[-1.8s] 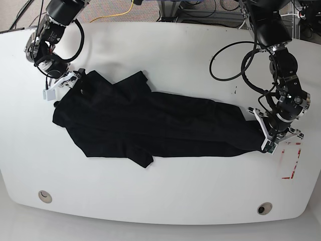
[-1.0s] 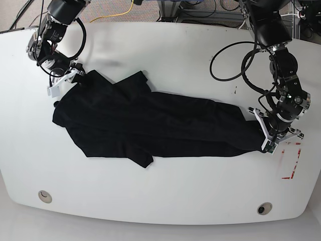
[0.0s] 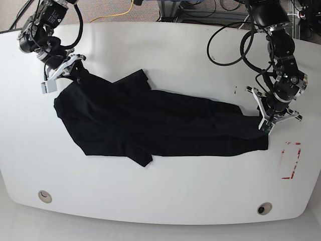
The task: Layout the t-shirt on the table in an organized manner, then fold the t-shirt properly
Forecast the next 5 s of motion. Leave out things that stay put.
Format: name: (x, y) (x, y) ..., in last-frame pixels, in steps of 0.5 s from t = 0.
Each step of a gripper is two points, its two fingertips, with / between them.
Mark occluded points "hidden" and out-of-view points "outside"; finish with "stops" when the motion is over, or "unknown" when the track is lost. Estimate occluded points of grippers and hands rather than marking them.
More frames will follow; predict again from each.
black t-shirt: (149, 120) (163, 136) (155, 159) (148, 182) (140, 205) (138, 190) (135, 168) (141, 138) (149, 116) (156, 104) (153, 113)
robot's left gripper: (263, 126)/(262, 125) (279, 190)/(277, 189) (279, 237)/(278, 236) outside outside outside (265, 204)/(263, 204) (262, 156)/(261, 155) (270, 121)/(269, 120) (277, 99)/(276, 99) (281, 128)/(280, 128)
robot's right gripper: (85, 86)/(85, 86) (47, 129)/(46, 129) (16, 165)/(15, 165) outside outside outside outside (17, 119)/(17, 119) (30, 87)/(29, 87) (42, 65)/(41, 65) (49, 101)/(48, 101)

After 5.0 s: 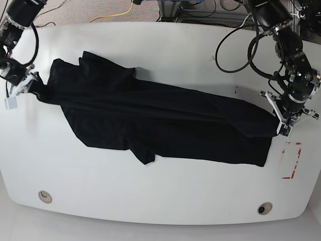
black t-shirt: (153, 113) (154, 113) (157, 114) (159, 115) stops
robot's left gripper: (281, 128)/(280, 128) (273, 131)/(272, 131) stops
robot's right gripper: (49, 101)/(48, 101) (59, 104)/(57, 103) (64, 104)/(52, 100) (77, 71)/(70, 66) (87, 71)/(82, 67) (101, 68)/(93, 66) (99, 71)/(86, 72) (99, 78)/(84, 79) (92, 93)/(76, 94) (84, 101)/(69, 100) (96, 102)/(81, 102)

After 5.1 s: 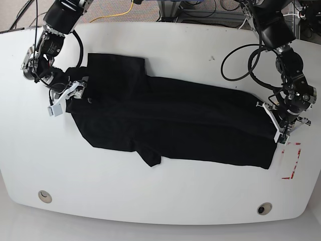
robot's left gripper: (273, 131)/(272, 131) (274, 132)/(272, 131) (287, 147)/(265, 140) (295, 152)/(273, 145) (288, 165)/(265, 160) (284, 164)/(262, 159) (277, 157)/(256, 153) (279, 158)/(258, 159) (273, 153)/(254, 152) (267, 148)/(247, 146) (258, 145)/(256, 144)
robot's right gripper: (97, 103)/(82, 102) (89, 107)/(88, 107) (89, 107)/(89, 107) (89, 107)/(89, 107) (89, 107)/(89, 106) (95, 107)/(95, 107) stops

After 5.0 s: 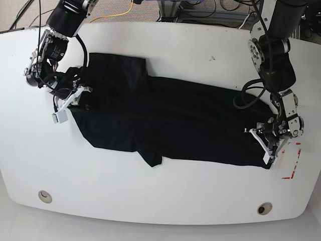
black t-shirt: (163, 116) (170, 119) (169, 122) (164, 127) (152, 140) (139, 153) (145, 185) (152, 219) (90, 167) (80, 153) (80, 152)
robot's left gripper: (259, 145)/(255, 144) (264, 151)/(263, 151) (275, 161)/(274, 160) (277, 145)/(276, 144) (273, 158)/(272, 158) (265, 215)/(263, 215) outside outside (279, 206)/(278, 205) (270, 138)/(270, 138) (246, 129)/(236, 125)
robot's right gripper: (95, 109)/(95, 109) (95, 109)/(95, 109) (85, 115)/(85, 115) (79, 109)/(78, 109) (59, 125)/(59, 126) (36, 163)/(36, 163) (12, 235)/(12, 235) outside (4, 162)/(3, 162) (42, 100)/(42, 100) (52, 97)/(52, 97)

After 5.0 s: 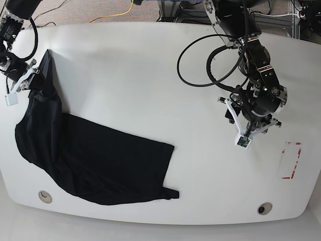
black t-shirt: (80, 152) (80, 152) (80, 152) (80, 152) (80, 152) (80, 152) (81, 153) (88, 151) (112, 146) (145, 139) (153, 142)
robot's left gripper: (246, 130)/(233, 125) (213, 138)/(193, 128) (194, 147)/(175, 145) (185, 153)/(169, 156) (177, 155)/(162, 160) (173, 153)/(167, 155) (171, 153)/(171, 153) (174, 150)/(173, 150) (223, 153)/(222, 153) (276, 147)/(276, 147) (280, 155)/(279, 155)
robot's right gripper: (52, 97)/(52, 97) (52, 98)/(52, 98) (52, 98)/(52, 98) (52, 99)/(51, 99) (51, 100)/(51, 100) (52, 101)/(52, 101) (53, 102)/(53, 102) (53, 107)/(53, 107) (64, 100)/(63, 100) (66, 98)/(66, 98) (65, 105)/(65, 105)

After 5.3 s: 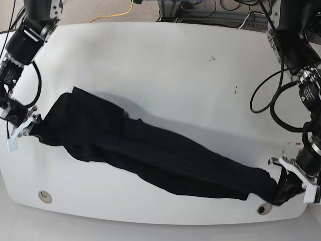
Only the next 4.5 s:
black t-shirt: (143, 150) (141, 183) (158, 212) (171, 212) (158, 169) (135, 138) (145, 132) (151, 128) stops
robot's left gripper: (280, 202)/(279, 202) outside outside outside (278, 218)/(277, 218) (268, 144)/(267, 143) (273, 110)/(272, 110) (279, 126)/(279, 125) stops
robot's right gripper: (54, 140)/(54, 140) (38, 200)/(38, 200) outside outside (20, 142)/(20, 142) (46, 96)/(46, 96) (57, 82)/(56, 82) (54, 95)/(50, 94) (61, 80)/(52, 75) (72, 86)/(62, 81)

